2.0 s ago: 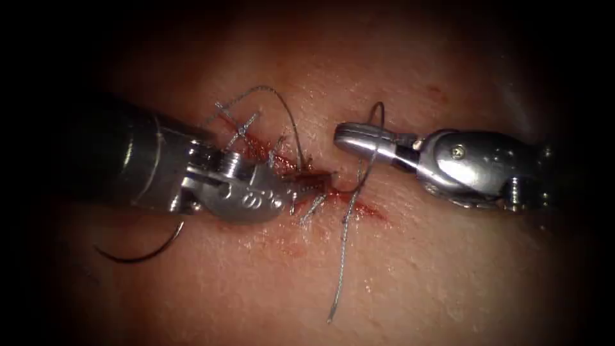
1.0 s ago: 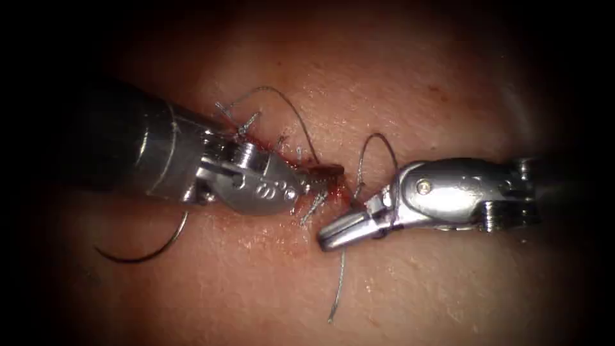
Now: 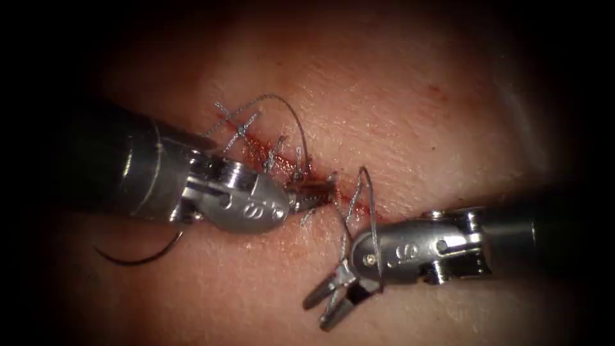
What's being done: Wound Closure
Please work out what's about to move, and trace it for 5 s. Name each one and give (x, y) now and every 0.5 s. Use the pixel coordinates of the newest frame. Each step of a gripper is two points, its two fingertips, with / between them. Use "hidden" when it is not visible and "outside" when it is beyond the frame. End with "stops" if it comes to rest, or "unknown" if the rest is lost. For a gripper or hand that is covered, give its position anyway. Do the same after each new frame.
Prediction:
curved suture needle: (148, 250) (147, 243) (117, 270) (85, 292) (58, 312) hidden hidden hidden hidden hidden hidden
long blue suture thread: (315, 187) (288, 200) (248, 245) (226, 274) (205, 288) (222, 297) (240, 284) (257, 279) (273, 275) (288, 261) (293, 208)
short blue suture tail: (337, 286) (348, 267) (359, 217) (371, 199) (384, 195) (384, 173) (382, 161) (391, 161) (400, 161) (407, 161) (408, 160)
left gripper: (333, 186)/(334, 194) (296, 220)/(296, 229) (240, 292)/(242, 301) (179, 342)/(183, 345) outside outside outside outside outside outside outside
right gripper: (306, 305)/(324, 328) (332, 283)/(339, 291) (346, 229)/(352, 238) (366, 193)/(372, 204) (373, 183)/(379, 192) (378, 156)/(383, 166) (375, 139)/(380, 149) (408, 118)/(410, 142) (442, 96)/(441, 135) (458, 84)/(454, 135) (403, 112)/(393, 162)

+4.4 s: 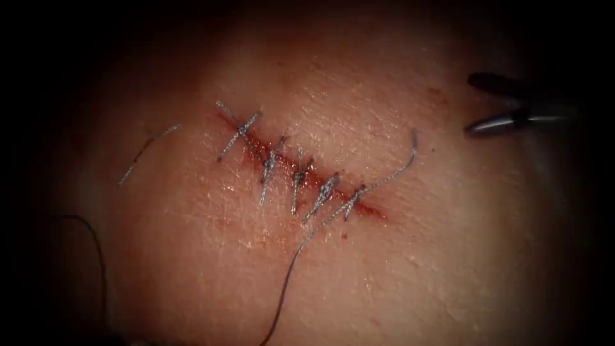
curved suture needle: hidden hidden hidden (116, 251) (127, 245) (134, 245) (135, 250) (135, 256) (137, 259) (140, 263) (138, 258)
long blue suture thread: (286, 271) (292, 219) (298, 167) (303, 125) (307, 125) (311, 129) (310, 146) (307, 165) (314, 171) (321, 177) (317, 168)
left gripper: outside outside outside (338, 108)/(341, 122) (344, 114)/(345, 125) (349, 125)/(349, 136) (346, 152)/(347, 162) (341, 185)/(343, 192) (352, 191)/(353, 199) (362, 198)/(363, 206) (354, 181)/(354, 190)
right gripper: (469, 79)/(466, 130) (414, 107)/(405, 157) (360, 134)/(345, 183) (319, 158)/(298, 205) (330, 163)/(311, 209) (333, 162)/(319, 196) (367, 145)/(343, 177) (408, 125)/(370, 159) (412, 129)/(374, 158) (416, 134)/(379, 157) (407, 138)/(384, 152)

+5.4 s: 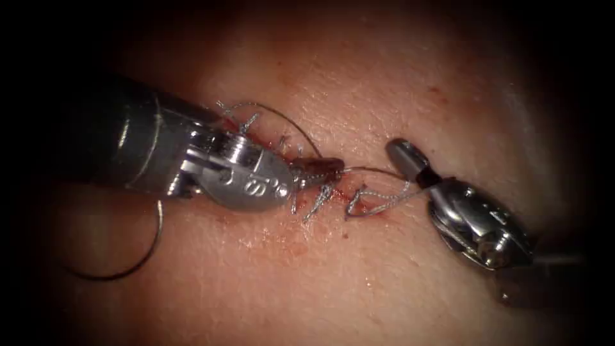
curved suture needle: (135, 253) (153, 228) (173, 200) (207, 156) (235, 119) (245, 102) (240, 109) (226, 144) (218, 152) (207, 168) (212, 170)
long blue suture thread: (312, 159) (321, 116) (334, 84) (359, 95) (375, 99) (374, 98) (371, 103) (386, 115) (383, 130) (397, 140) (395, 140)
short blue suture tail: (406, 183) (379, 193) (357, 205) (358, 228) (358, 238) (357, 235) (353, 248) (352, 259) (350, 272) stops
left gripper: (343, 163)/(343, 172) (354, 88)/(354, 96) (363, 28)/(362, 36) outside outside outside outside outside outside outside outside
right gripper: (397, 141)/(389, 147) (374, 169)/(366, 175) (355, 196)/(345, 203) (345, 223)/(337, 231) (338, 236)/(331, 244) (332, 234)/(327, 244) (324, 249)/(318, 259) (322, 260)/(316, 270) (382, 229)/(350, 289) (379, 147)/(347, 195) (349, 144)/(317, 191)

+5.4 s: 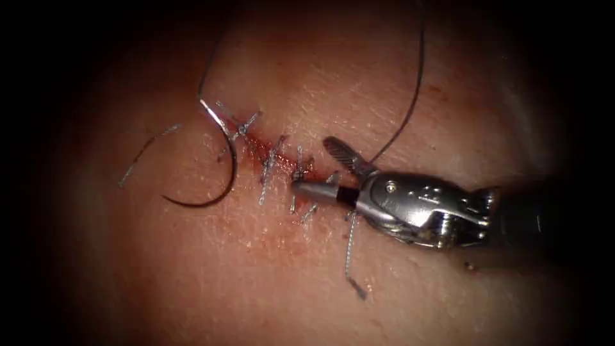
curved suture needle: (217, 172) (218, 174) (193, 137) (190, 129) (192, 132) (193, 134) (194, 134) (187, 123) (188, 170) (181, 167) (181, 167)
long blue suture thread: (394, 139) (394, 137) (334, 142) (318, 140) (320, 134) (321, 115) (319, 77) (329, 56) (291, 96) (334, 67) (334, 67)
right gripper: (326, 141)/(293, 187) (323, 152)/(318, 160) (413, 134)/(379, 179) (378, 143)/(342, 191) (338, 139)/(303, 186) (329, 133)/(295, 179) (356, 126)/(322, 176) (455, 139)/(424, 189) (451, 158)/(421, 208) (447, 172)/(417, 223) (461, 185)/(431, 243)

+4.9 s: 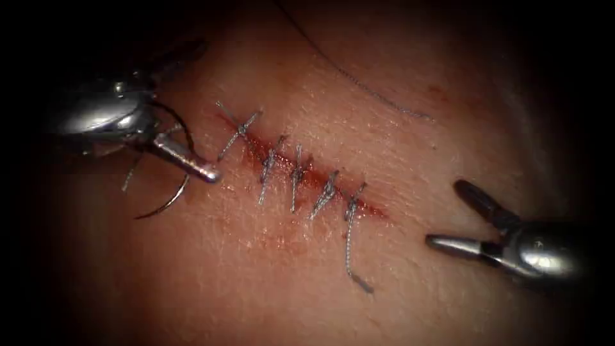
curved suture needle: (181, 167) (181, 167) (181, 167) (181, 167) (181, 167) (181, 167) (181, 167) (181, 167) (181, 167) (181, 167) (165, 169)
short blue suture tail: (353, 272) (353, 272) (353, 272) (349, 262) (338, 236) (336, 230) (336, 228) (334, 228) (298, 218) (212, 214) (163, 264)
left gripper: (206, 43)/(218, 177) (341, 218)/(340, 317) (362, 251)/(360, 309) (364, 254)/(364, 289) (343, 232)/(343, 246) (343, 225)/(343, 235) (344, 223)/(344, 234) (341, 223)/(341, 234) (310, 218)/(310, 229) (233, 213)/(234, 237) (160, 224)/(163, 300)
right gripper: (456, 185)/(427, 240) (465, 190)/(434, 251) (453, 195)/(422, 256) (429, 196)/(401, 258) (381, 197)/(361, 261) (336, 190)/(320, 253) (303, 181)/(292, 241) (287, 187)/(287, 231) (315, 195)/(315, 232) (398, 179)/(376, 242) (421, 186)/(398, 249)

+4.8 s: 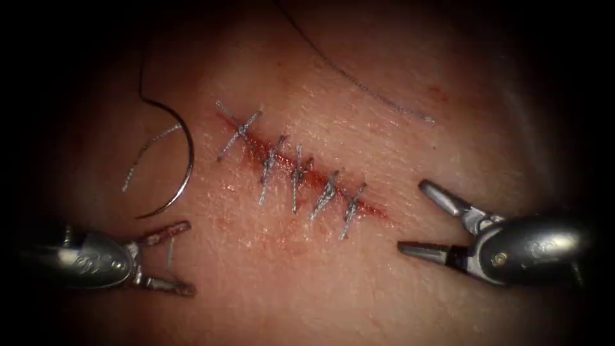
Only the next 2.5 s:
curved suture needle: (181, 167) (141, 172) (115, 168) (124, 175) (133, 181) (142, 187)
long blue suture thread: (334, 67) (334, 71) (338, 77) (336, 78) stops
blue thread scrap: (144, 151) (130, 168) (121, 154) hidden hidden hidden
short blue suture tail: (169, 256) (155, 277) stops
left gripper: (188, 226)/(193, 290) (117, 220)/(117, 314) (50, 213)/(54, 301) (103, 180)/(111, 275) (157, 146)/(167, 248) (210, 112)/(224, 222)
right gripper: (421, 185)/(399, 247) (420, 189)/(397, 252) (420, 191)/(398, 254) (431, 172)/(407, 240) (443, 152)/(416, 226) (455, 133)/(426, 211)

